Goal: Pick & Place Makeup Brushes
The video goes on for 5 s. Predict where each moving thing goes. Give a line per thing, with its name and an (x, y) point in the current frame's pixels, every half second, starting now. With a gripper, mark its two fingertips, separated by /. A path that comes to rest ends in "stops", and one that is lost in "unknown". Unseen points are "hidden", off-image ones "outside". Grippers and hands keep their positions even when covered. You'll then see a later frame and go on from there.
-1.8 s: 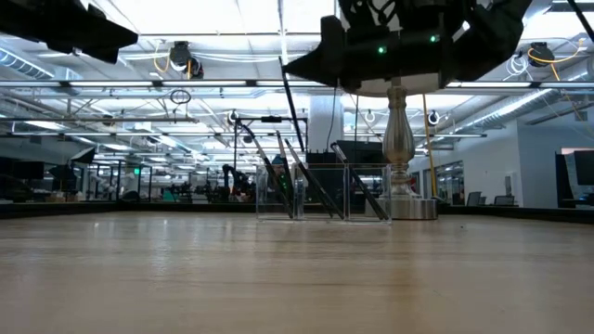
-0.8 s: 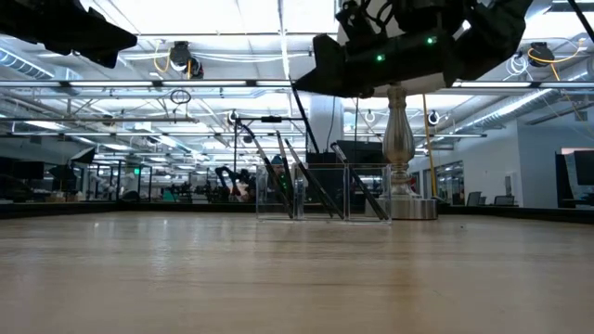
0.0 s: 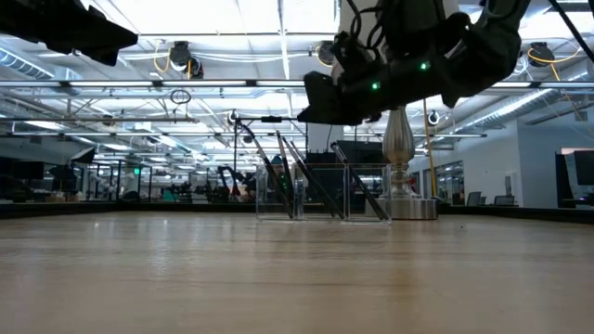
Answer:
robot's left gripper: (136, 41)/(131, 39) (140, 37)/(136, 36) outside outside (150, 43)/(150, 43) (150, 78)/(150, 78) (141, 88)/(141, 88) (147, 106)/(145, 106) stops
robot's right gripper: (298, 114)/(298, 114) (325, 13)/(325, 13) (393, 8)/(393, 8) (442, 10)/(442, 10) (453, 45)/(453, 45) (454, 74)/(454, 74) (459, 94)/(459, 94) (452, 88)/(452, 88) stops

